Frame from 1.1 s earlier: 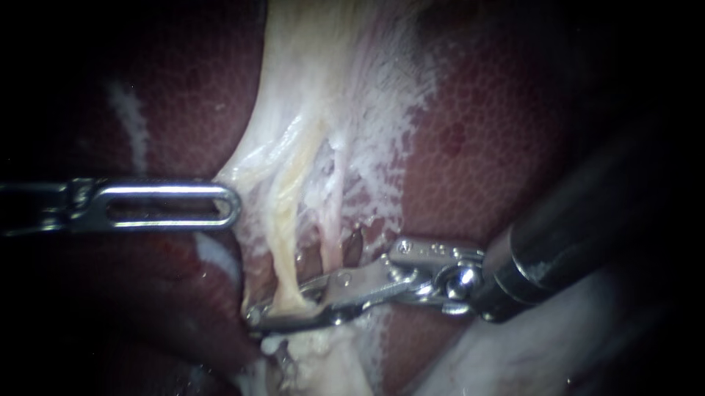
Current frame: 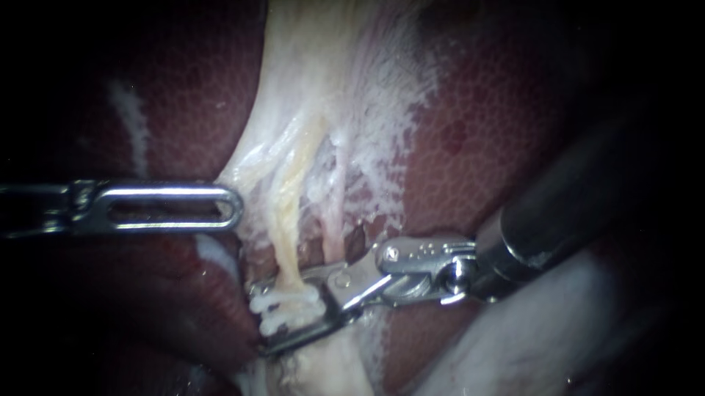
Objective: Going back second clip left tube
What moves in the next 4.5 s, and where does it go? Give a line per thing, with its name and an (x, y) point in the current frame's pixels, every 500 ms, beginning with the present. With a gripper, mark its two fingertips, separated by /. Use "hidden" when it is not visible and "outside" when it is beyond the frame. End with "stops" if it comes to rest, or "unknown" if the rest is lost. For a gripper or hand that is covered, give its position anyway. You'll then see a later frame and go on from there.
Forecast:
pale gallbladder tissue with ducts: (308, 163) (308, 163) (308, 163) (309, 163) (310, 164) (311, 165) (311, 165) (313, 165) (323, 165) (331, 165)
white surgical clip: (285, 297) (287, 296) (288, 296) (291, 295) (295, 295) (296, 297) (296, 297) (300, 297) (311, 295) (318, 294)
white surgical clip: (285, 319) (287, 319) (289, 318) (291, 316) (295, 315) (296, 317) (296, 317) (299, 316) (308, 314) (313, 312)
left gripper: (242, 206)/(239, 210) (242, 206)/(239, 210) (242, 206)/(239, 210) (243, 206)/(239, 211) (244, 208)/(240, 213) (245, 209)/(241, 214) (245, 210)/(242, 214) (251, 212)/(248, 216) (276, 216)/(272, 220) (304, 216)/(300, 220)
right gripper: (248, 289)/(260, 351) (247, 287)/(260, 350) (246, 284)/(260, 350) (253, 281)/(265, 346) (288, 264)/(299, 331) (346, 244)/(362, 316) (398, 212)/(413, 290) (423, 190)/(436, 270) stops

